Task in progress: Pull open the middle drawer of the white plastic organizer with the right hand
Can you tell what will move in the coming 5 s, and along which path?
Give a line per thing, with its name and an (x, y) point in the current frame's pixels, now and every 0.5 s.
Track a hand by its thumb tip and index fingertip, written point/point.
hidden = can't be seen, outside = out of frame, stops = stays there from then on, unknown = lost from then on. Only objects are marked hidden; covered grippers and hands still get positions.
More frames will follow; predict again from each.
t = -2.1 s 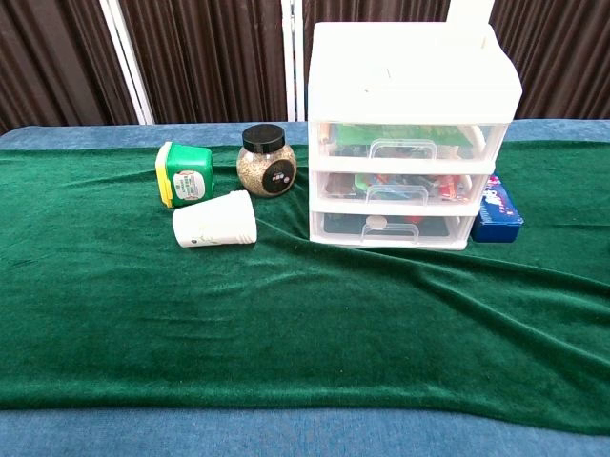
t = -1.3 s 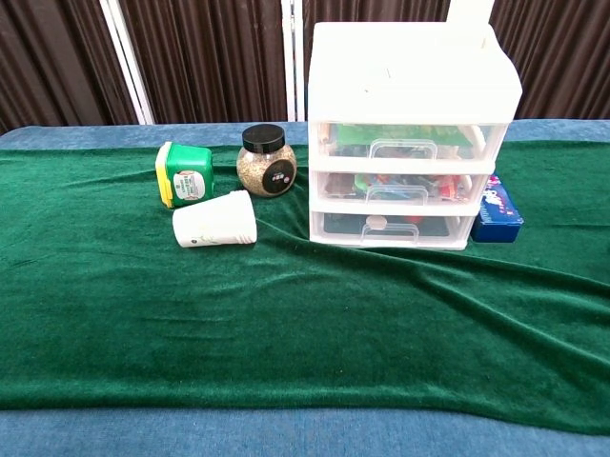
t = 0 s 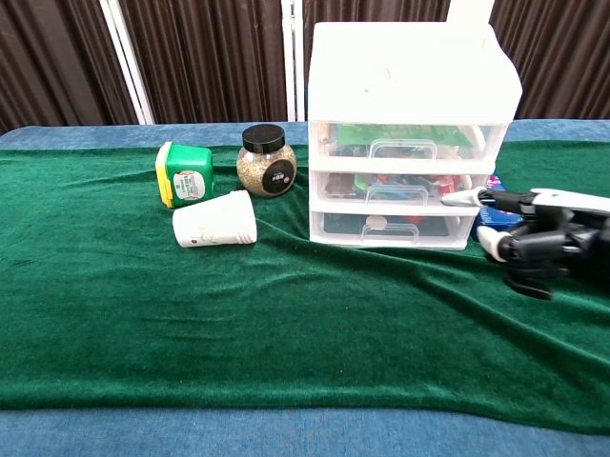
black and white robot hand: (479, 228)/(441, 200) (440, 228)/(413, 204) (415, 229)/(390, 208) (397, 222)/(372, 204) (385, 217)/(361, 199) (393, 211)/(364, 196) (403, 215)/(380, 196) (398, 222)/(379, 200) (388, 227)/(368, 205) (383, 231)/(360, 211) (387, 230)/(352, 212)

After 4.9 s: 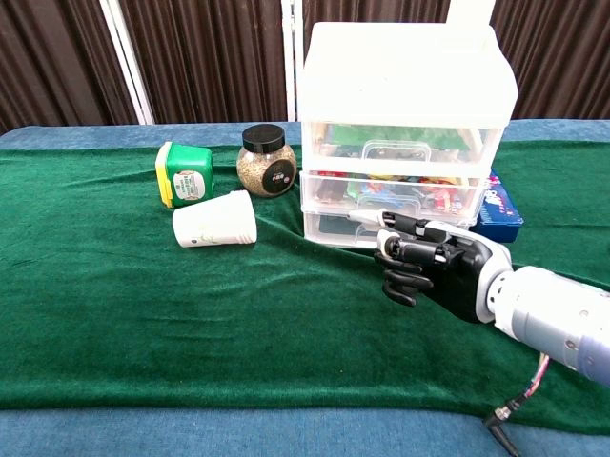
clear plastic drawer with colorful items: (391, 197) (391, 197) (391, 197) (391, 197) (391, 197) (390, 199) (391, 207) (394, 211) (399, 217) (407, 225) (412, 229)
white plastic drawer organizer: (401, 133) (401, 133) (401, 133) (401, 133) (401, 133) (401, 133) (401, 133) (402, 133) (405, 135) (411, 139) (415, 141)
black and white robot hand: (382, 232)/(349, 215) (406, 219)/(370, 194) (436, 198)/(401, 160) (445, 197)/(408, 175) (445, 200)/(410, 179) (440, 202)/(410, 191) (440, 203)/(416, 206) (445, 209)/(421, 214) (458, 219)/(430, 224) (474, 224)/(444, 230) (483, 225)/(454, 234)

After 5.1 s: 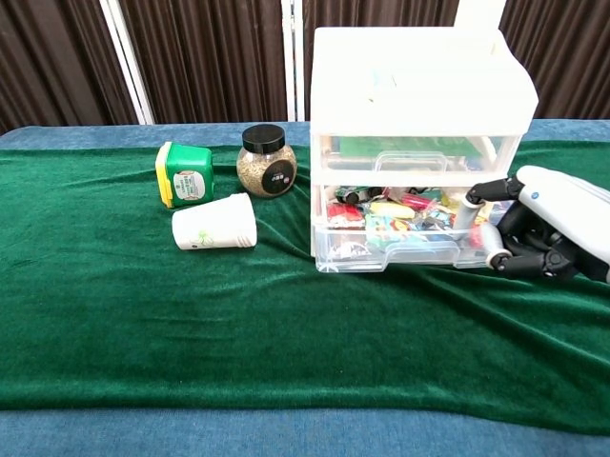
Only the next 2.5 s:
clear plastic drawer with colorful items: (413, 229) (423, 234) (431, 238) (435, 241) (439, 243) (440, 246)
white plastic drawer organizer: (416, 141) (422, 144) (425, 146) stops
black and white robot hand: (485, 226)/(456, 235) (498, 230)/(469, 241) (510, 233)/(479, 244) (517, 235)/(487, 246) (525, 237)/(494, 249) (530, 238)/(499, 251)

